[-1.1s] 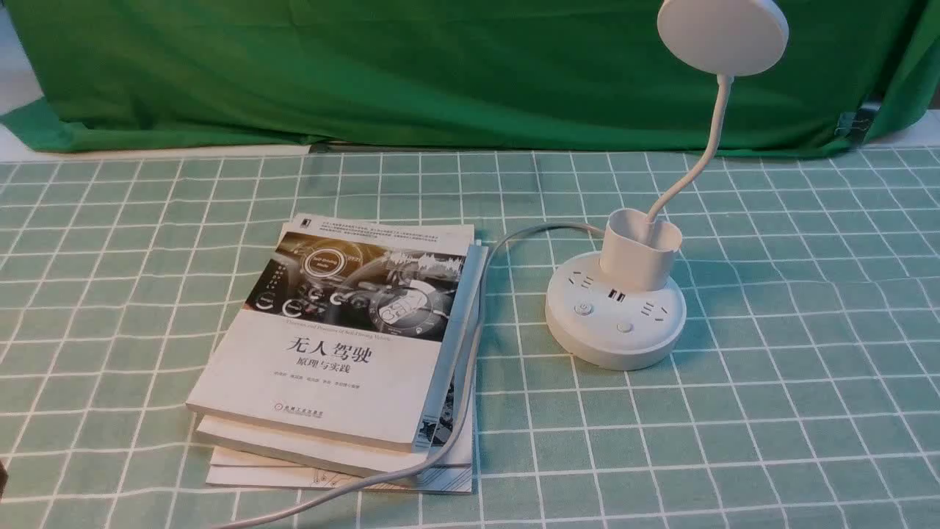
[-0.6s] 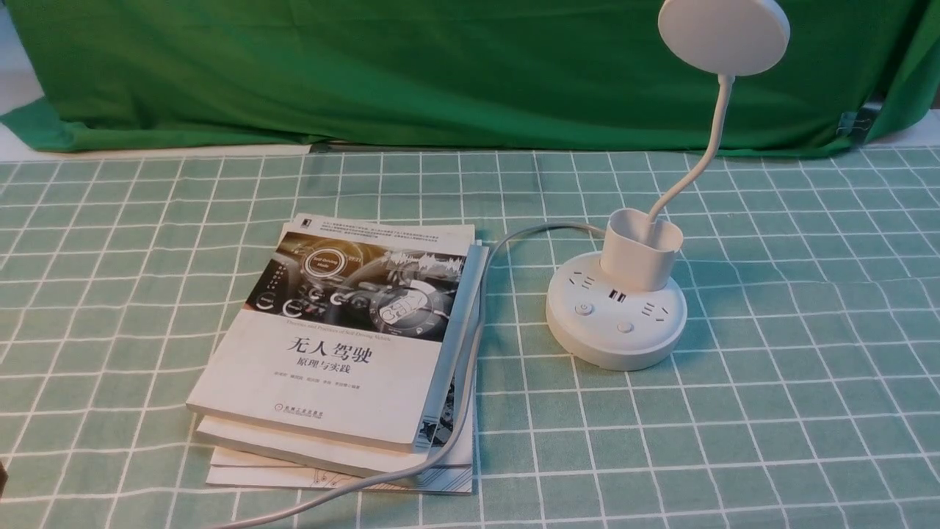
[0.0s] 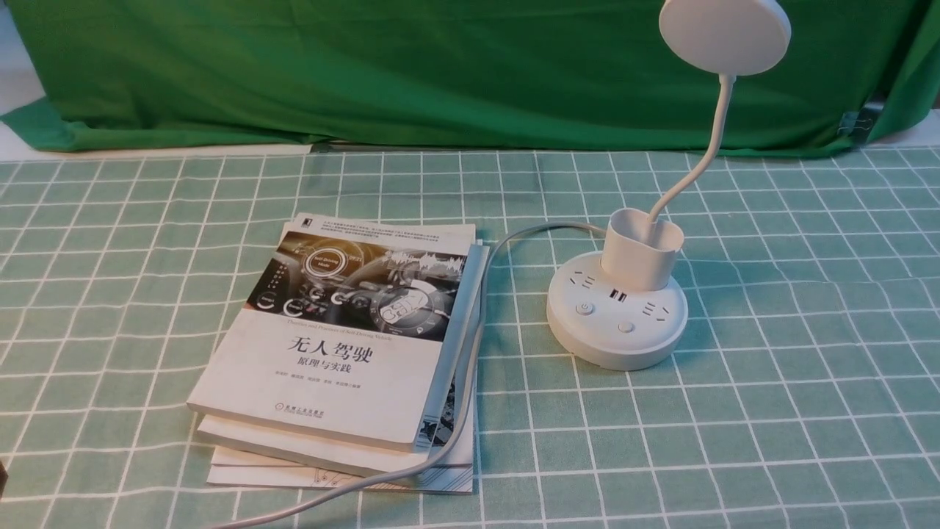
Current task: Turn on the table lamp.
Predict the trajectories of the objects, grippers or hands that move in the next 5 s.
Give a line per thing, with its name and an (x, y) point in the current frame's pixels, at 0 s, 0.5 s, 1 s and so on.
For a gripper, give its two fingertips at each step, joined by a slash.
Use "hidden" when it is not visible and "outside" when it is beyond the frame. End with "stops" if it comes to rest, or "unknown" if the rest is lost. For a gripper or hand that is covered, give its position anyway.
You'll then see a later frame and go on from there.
robot's right gripper: outside outside outside (815, 258)/(819, 256) (659, 306)/(661, 305) (632, 309)/(634, 307) (639, 302)/(641, 300) (634, 309)/(637, 307) (633, 314)/(636, 312) (637, 317)/(639, 315) (728, 323)/(733, 320)

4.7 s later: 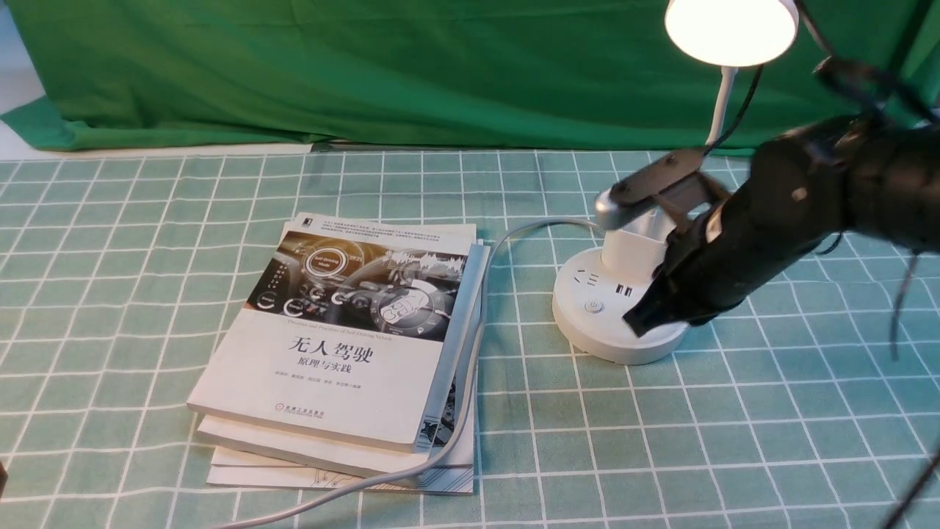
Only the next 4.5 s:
robot's right gripper: (663, 307)/(666, 305) (784, 310)/(791, 307) outside outside outside outside stops

